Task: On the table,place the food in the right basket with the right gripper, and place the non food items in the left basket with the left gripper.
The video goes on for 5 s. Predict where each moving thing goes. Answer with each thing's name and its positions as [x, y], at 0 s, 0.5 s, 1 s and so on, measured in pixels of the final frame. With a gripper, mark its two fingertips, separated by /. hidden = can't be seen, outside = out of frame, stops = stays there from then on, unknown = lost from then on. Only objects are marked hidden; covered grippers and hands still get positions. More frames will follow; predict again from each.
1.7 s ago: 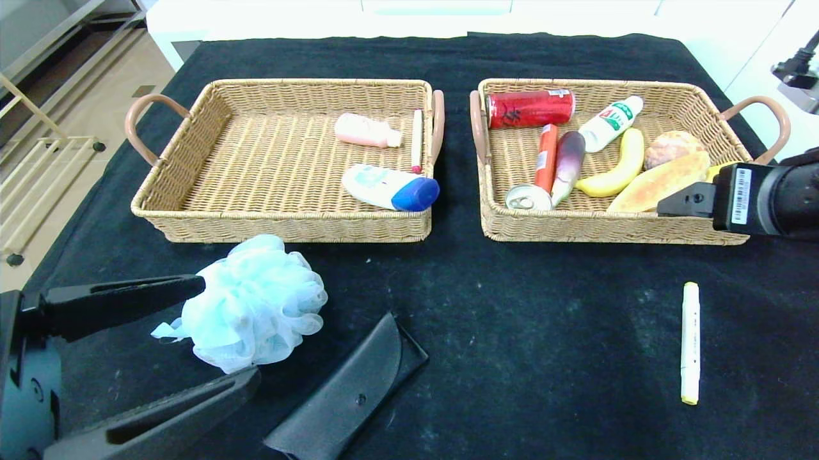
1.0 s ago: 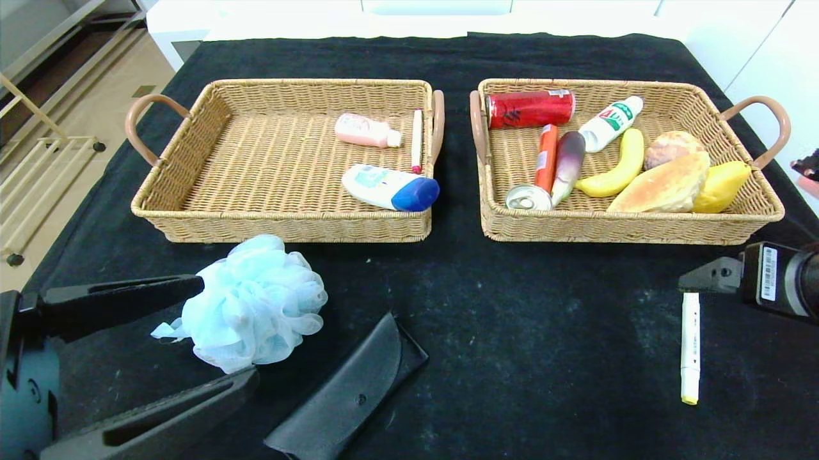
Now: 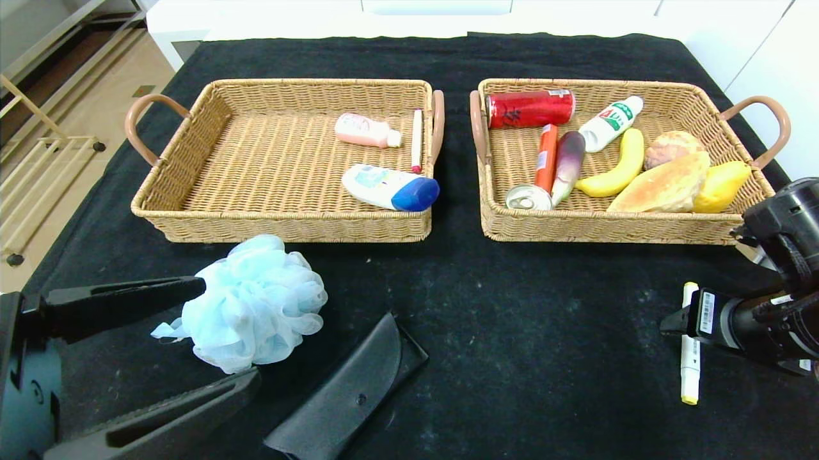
white marker with yellow ends: [691, 344] [690, 344] [690, 344] [691, 345] [670, 336] [594, 317] [508, 305] [464, 303] [452, 306] [457, 308] [461, 310]
left gripper: [206, 284]/[260, 376] [205, 284]/[259, 376] [205, 284]/[258, 376] [204, 284]/[258, 376] [203, 284]/[257, 376] [205, 283]/[258, 375] [204, 281]/[256, 371] [197, 276]/[248, 368] stops
right gripper: [659, 326]/[704, 321] [673, 333]/[700, 330] [676, 336]/[697, 333] [675, 337]/[697, 334] [652, 329]/[677, 327] [577, 311]/[602, 309] [494, 300]/[517, 298] [452, 297]/[473, 296] [440, 301]/[461, 300] [437, 303]/[468, 301] [417, 299]/[480, 296]

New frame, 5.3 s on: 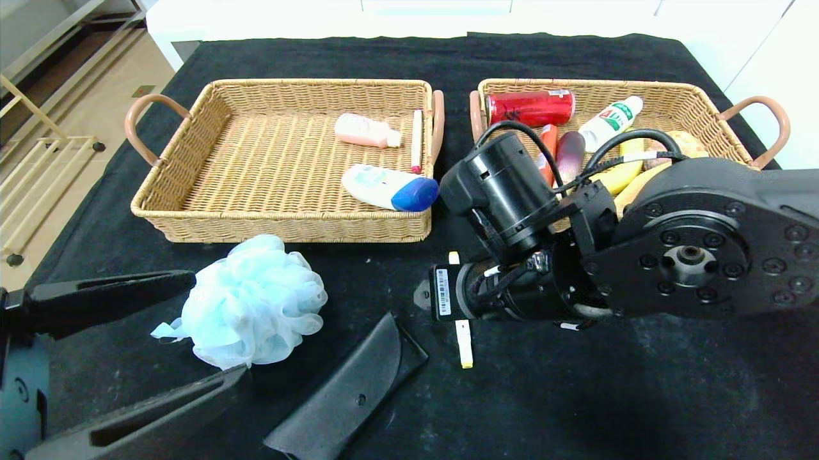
left gripper: [196, 277]/[248, 369] [198, 278]/[252, 369] [203, 280]/[257, 371] [207, 282]/[262, 373] [209, 282]/[266, 372] [203, 276]/[263, 363] [202, 282]/[267, 366] [175, 277]/[249, 346] [158, 267]/[229, 309] [216, 270]/[260, 291] [260, 282]/[298, 307]
right gripper: [413, 296]/[481, 293] [434, 296]/[494, 284] [473, 298]/[528, 275] [513, 300]/[562, 265] [541, 309]/[581, 262] [585, 336]/[600, 273] [597, 336]/[613, 273] [602, 338]/[619, 274] [604, 340]/[622, 276] stops

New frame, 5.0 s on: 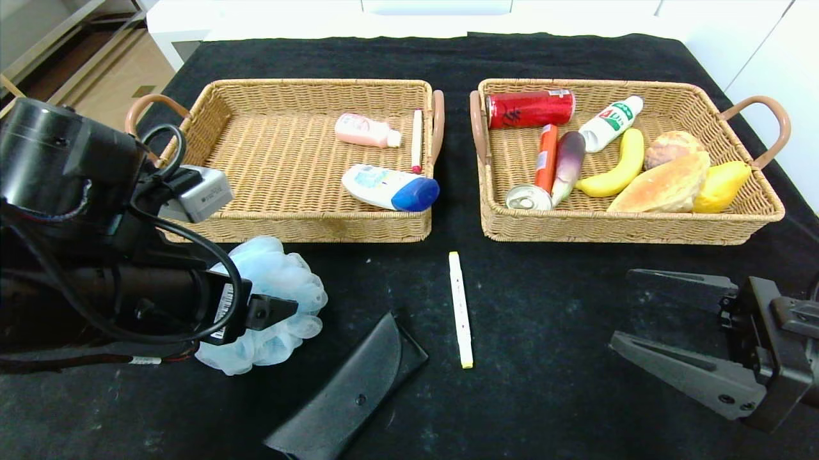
light blue bath pouf: [255, 305] [257, 307] [258, 308] [257, 309] [256, 309] [251, 302] [240, 289] [214, 224] [211, 143] [243, 102] [275, 106]
left gripper: [260, 282]/[298, 307] [264, 294]/[304, 318] [268, 305]/[298, 325] [267, 315]/[283, 328] [266, 319]/[277, 328] [257, 314]/[268, 324] [238, 304]/[250, 317] [213, 246]/[224, 260] [216, 167]/[225, 179] [251, 120]/[259, 131] [283, 121]/[290, 132]

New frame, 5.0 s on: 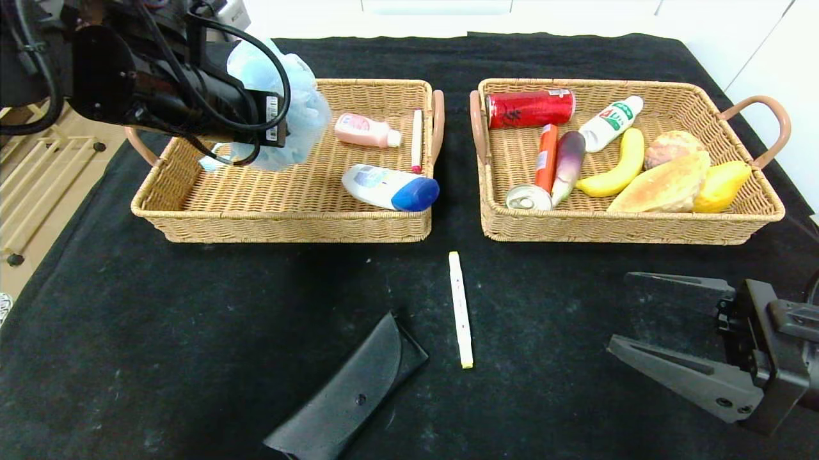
light blue bath pouf: [275, 106] [285, 118] [296, 164] stops
left gripper: [283, 121]/[290, 132] [298, 131]/[307, 141] [293, 127]/[320, 142] [292, 127]/[320, 143] [282, 193]/[328, 213] [272, 264]/[337, 288] [274, 349]/[342, 387] [296, 380]/[360, 425] [315, 377]/[374, 421] [323, 376]/[379, 417] [327, 377]/[381, 415]
right gripper: [608, 342]/[626, 275] [608, 342]/[626, 275] [608, 342]/[626, 275] [608, 342]/[626, 275] [609, 342]/[626, 274] [610, 341]/[627, 273] [613, 333]/[631, 269] stops

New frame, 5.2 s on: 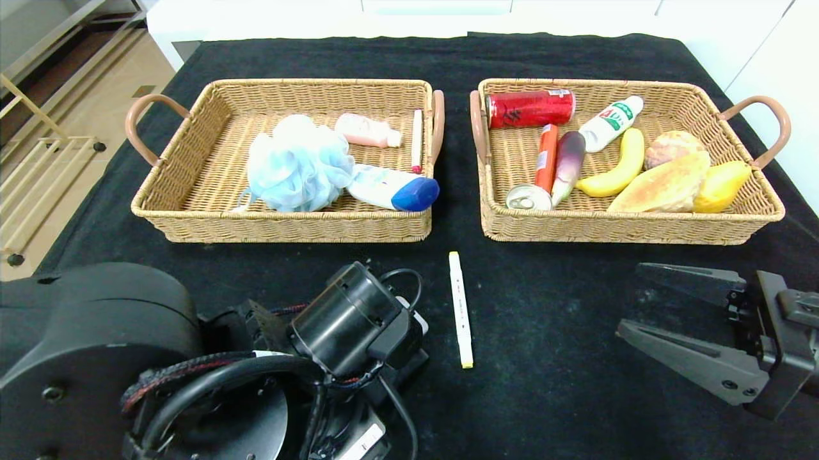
black leather glasses case: [349, 394] hidden hidden hidden hidden [328, 364] [287, 310] [241, 246] [199, 174] [188, 126] [201, 116]
left gripper: [328, 378]/[381, 414] [333, 381]/[374, 409] [339, 383]/[367, 405] [342, 384]/[363, 402] [339, 382]/[361, 399] [321, 358]/[343, 375] [285, 310]/[306, 326] [246, 246]/[266, 260] [218, 173]/[234, 183] [210, 124]/[224, 132] [221, 115]/[235, 123]

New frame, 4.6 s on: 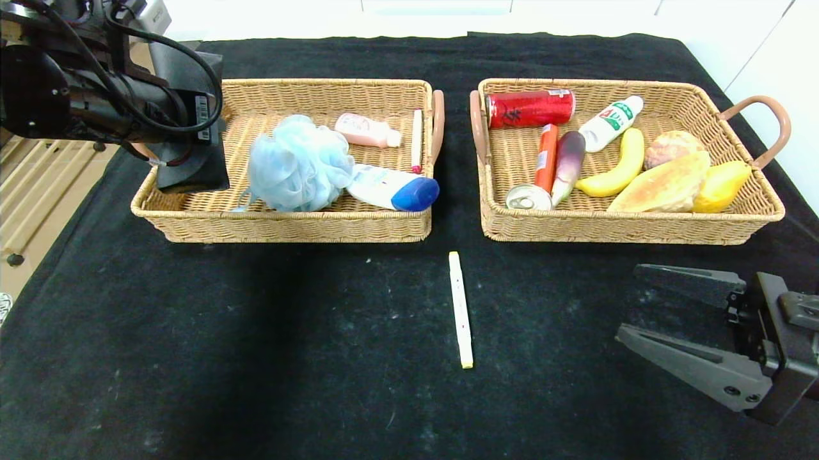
black leather glasses case: [189, 119] [204, 116] [217, 128] [229, 145] [240, 161] [242, 164] hidden [242, 164] stops
left gripper: [211, 118]/[225, 125] [223, 114]/[238, 122] [235, 120]/[254, 130] [248, 129]/[271, 141] [261, 137]/[288, 152] [335, 165]/[367, 181] [405, 252]/[443, 260] [443, 302]/[499, 307] [445, 310]/[502, 317] [443, 313]/[494, 317] [443, 313]/[486, 316]
right gripper: [616, 332]/[635, 268] [617, 331]/[636, 267] [617, 331]/[636, 267] [617, 332]/[636, 268] [617, 332]/[636, 268] [614, 336]/[634, 271] [617, 333]/[636, 268] [628, 322]/[644, 259] stops

